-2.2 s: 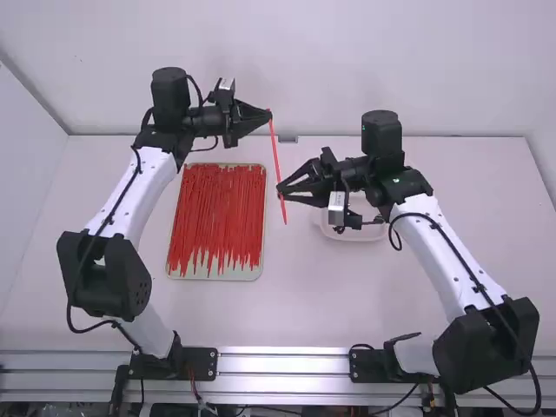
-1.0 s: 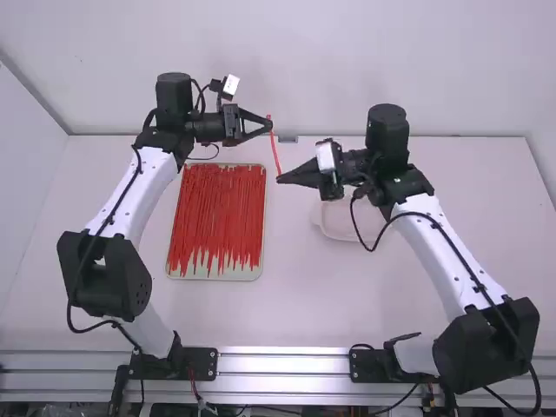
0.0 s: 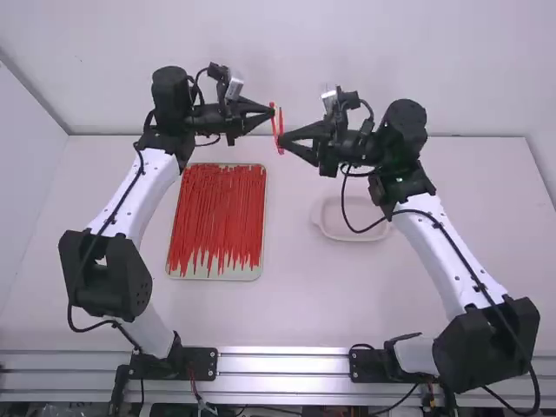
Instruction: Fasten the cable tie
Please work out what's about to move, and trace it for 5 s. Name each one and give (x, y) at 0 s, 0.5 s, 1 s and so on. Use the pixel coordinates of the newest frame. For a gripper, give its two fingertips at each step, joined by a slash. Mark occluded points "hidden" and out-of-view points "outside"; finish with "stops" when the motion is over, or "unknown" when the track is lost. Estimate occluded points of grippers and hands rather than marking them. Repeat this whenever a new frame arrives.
red cable tie: (278, 131) (280, 134) (282, 137) (285, 140) (286, 140) (287, 140) (286, 141) (286, 142) (288, 140) (290, 142) (296, 145)
robot's left gripper: (274, 111)/(274, 111) (282, 114)/(282, 114) (283, 115)/(283, 115) (287, 117)/(287, 117) (288, 117)/(288, 117) (288, 118)/(288, 118) (288, 118)/(288, 118) (288, 123)/(288, 123) (292, 127)/(292, 127) (295, 130)/(295, 130) (299, 138)/(299, 138)
robot's right gripper: (279, 140)/(279, 140) (276, 153)/(276, 153) (281, 155)/(281, 155) (280, 153)/(280, 153) (282, 151)/(282, 151) (282, 149)/(282, 149) (282, 149)/(282, 149) (283, 148)/(283, 148) (284, 138)/(284, 138) (287, 141)/(287, 141) (294, 139)/(294, 139)

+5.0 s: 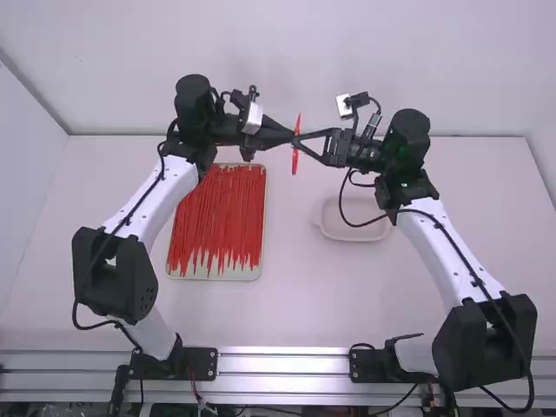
red cable tie: (296, 145) (297, 149) (300, 156) (304, 161) (306, 164) (311, 164) (311, 164) (307, 168) (303, 171) stops
robot's left gripper: (299, 138)/(299, 138) (299, 135)/(299, 135) (305, 149)/(305, 149) (308, 153)/(308, 153) (308, 157)/(308, 157) (303, 188)/(303, 188) (299, 184)/(299, 184) (293, 163)/(289, 181) (299, 166)/(295, 182) (303, 174)/(303, 178) (304, 176)/(304, 176)
robot's right gripper: (294, 139)/(294, 139) (297, 139)/(299, 140) (307, 131)/(308, 133) (306, 133)/(306, 133) (307, 133)/(307, 133) (318, 124)/(318, 124) (320, 123)/(320, 123) (311, 130)/(311, 130) (305, 133)/(305, 133) stops

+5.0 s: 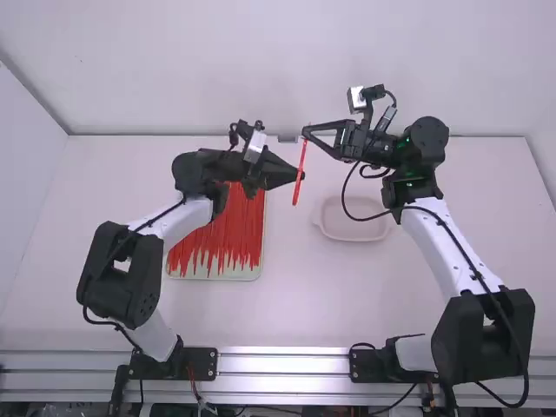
red cable tie: (301, 173) (303, 169) (307, 164) (307, 170) (307, 164) (310, 140) (308, 124) (306, 119) (323, 131) (352, 148) (366, 168)
robot's left gripper: (304, 176)/(304, 176) (307, 172)/(307, 172) (306, 177)/(306, 177) (300, 203)/(300, 203) (298, 203)/(298, 203) (303, 177)/(303, 177) (301, 161)/(301, 161) (301, 158)/(301, 160) (291, 142)/(297, 161) (258, 182)/(267, 184) (253, 188)/(266, 190)
robot's right gripper: (303, 131)/(303, 131) (308, 131)/(308, 131) (317, 126)/(317, 126) (317, 129)/(317, 129) (319, 125)/(317, 132) (303, 144)/(302, 148) (297, 148)/(296, 150) (297, 145)/(297, 145) (314, 144)/(314, 144) (342, 170)/(342, 170) (356, 194)/(356, 194)

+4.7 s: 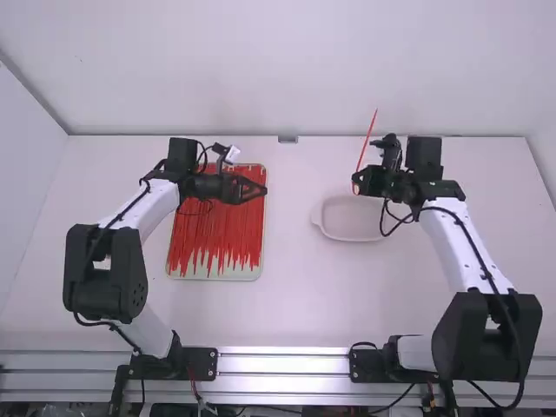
red cable tie: (363, 155) (368, 176) (348, 196) (342, 200) (346, 204) stops
robot's left gripper: (256, 188)/(267, 191) (253, 187)/(266, 190) (254, 187)/(266, 189) (252, 188)/(266, 189) (219, 184)/(240, 186) (213, 186)/(236, 190) (216, 189)/(238, 197) (199, 192)/(215, 198) (180, 213)/(185, 214) (180, 235)/(180, 235) (181, 239)/(181, 239)
robot's right gripper: (353, 176)/(353, 176) (357, 197)/(357, 197) (339, 212)/(339, 212) (328, 202)/(357, 209) (333, 196)/(365, 202) (342, 200)/(377, 206) (375, 195)/(407, 197) (392, 199)/(413, 199) (403, 207)/(410, 207) (400, 231)/(400, 231) (396, 241)/(396, 241)

